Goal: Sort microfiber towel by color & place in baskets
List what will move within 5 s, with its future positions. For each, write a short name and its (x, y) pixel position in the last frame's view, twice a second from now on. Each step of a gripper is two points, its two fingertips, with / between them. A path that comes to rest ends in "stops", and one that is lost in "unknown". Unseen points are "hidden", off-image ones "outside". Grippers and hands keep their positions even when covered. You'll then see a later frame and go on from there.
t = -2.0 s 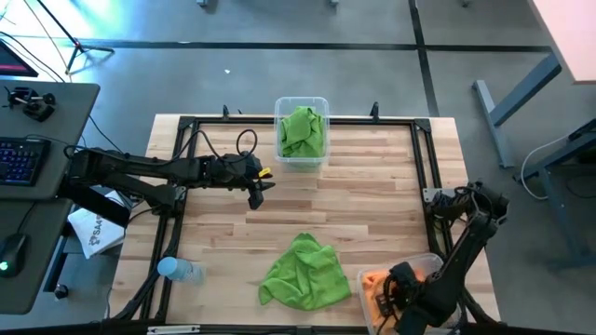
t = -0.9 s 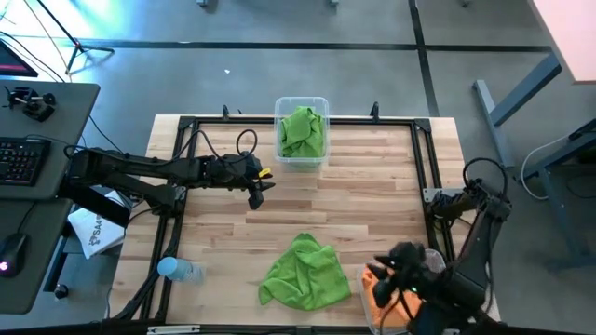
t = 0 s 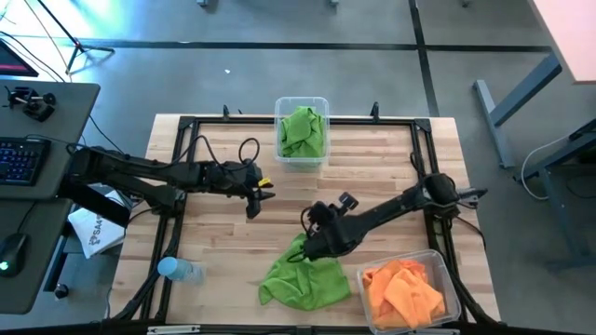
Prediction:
green microfiber towel: (304, 275) (304, 275) (304, 275) (304, 275) (304, 275) (304, 275) (304, 275) (305, 269) (307, 259) (303, 214) (298, 150)
robot's left gripper: (273, 187)/(274, 195) (273, 195)/(274, 203) (273, 197)/(275, 204) (276, 200)/(278, 207) (277, 200)/(278, 207) (280, 203)/(282, 210) (295, 226)/(295, 234) (300, 248)/(298, 256) (300, 246)/(300, 247) (296, 202)/(296, 202) (277, 113)/(277, 113)
robot's right gripper: (325, 205)/(325, 205) (304, 211)/(304, 211) (345, 199)/(345, 199) (357, 196)/(357, 196) (368, 192)/(368, 192) stops

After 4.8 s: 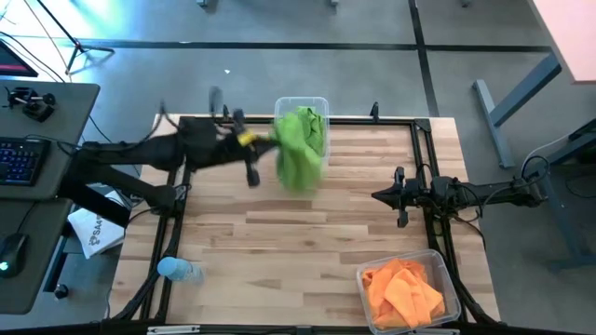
green microfiber towel: (297, 154) (299, 145) (302, 135) (304, 128) (304, 134) stops
robot's left gripper: (282, 145)/(282, 145) (282, 85)/(282, 85) (282, 96)/(282, 96) (302, 121)/(302, 121) (305, 142)/(305, 142) (303, 143)/(304, 144) (300, 122)/(302, 128) (291, 143)/(291, 147) (267, 175)/(267, 175) (253, 193)/(253, 193) (241, 192)/(241, 192)

